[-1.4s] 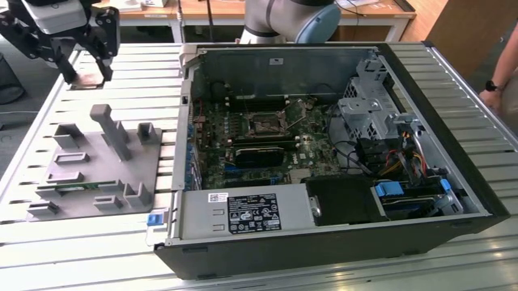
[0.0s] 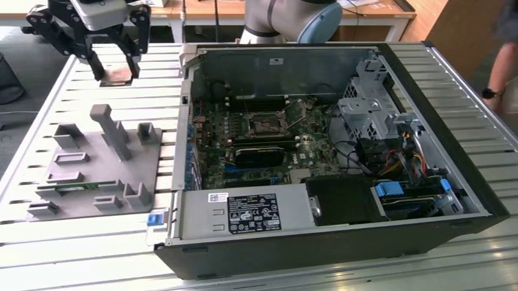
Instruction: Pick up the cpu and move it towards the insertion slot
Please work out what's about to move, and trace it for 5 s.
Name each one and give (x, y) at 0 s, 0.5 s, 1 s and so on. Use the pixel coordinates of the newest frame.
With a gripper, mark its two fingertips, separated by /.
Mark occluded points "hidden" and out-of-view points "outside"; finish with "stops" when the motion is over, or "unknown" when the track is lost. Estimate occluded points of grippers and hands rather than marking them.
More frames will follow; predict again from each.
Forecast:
square CPU chip: (117, 77) (129, 75) (140, 74) (152, 72) (163, 71) (172, 69) (182, 67) (192, 65) (202, 63) (211, 61) (219, 60)
robot gripper: (100, 78)/(136, 75) (111, 77)/(147, 74) (123, 76)/(159, 73) (135, 75)/(170, 72) (147, 74)/(181, 71) (157, 72)/(190, 69) (166, 70)/(200, 67) (176, 68)/(209, 65) (186, 66)/(218, 64) (195, 64)/(227, 62) (204, 63)/(236, 61)

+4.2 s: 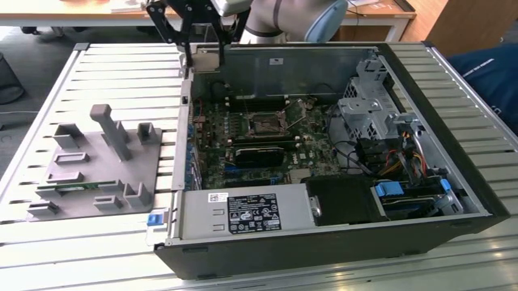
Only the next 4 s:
square CPU chip: (206, 62) (214, 61) (222, 59) (230, 57) (237, 56) (244, 54) (250, 52) (255, 50) (261, 48)
robot gripper: (189, 65)/(222, 63) (198, 64)/(231, 62) (208, 62)/(239, 60) (215, 60)/(247, 59) (222, 59)/(254, 57) (229, 57)/(260, 56) (235, 54)/(265, 54) (241, 52)/(271, 51) (246, 50)/(276, 49)

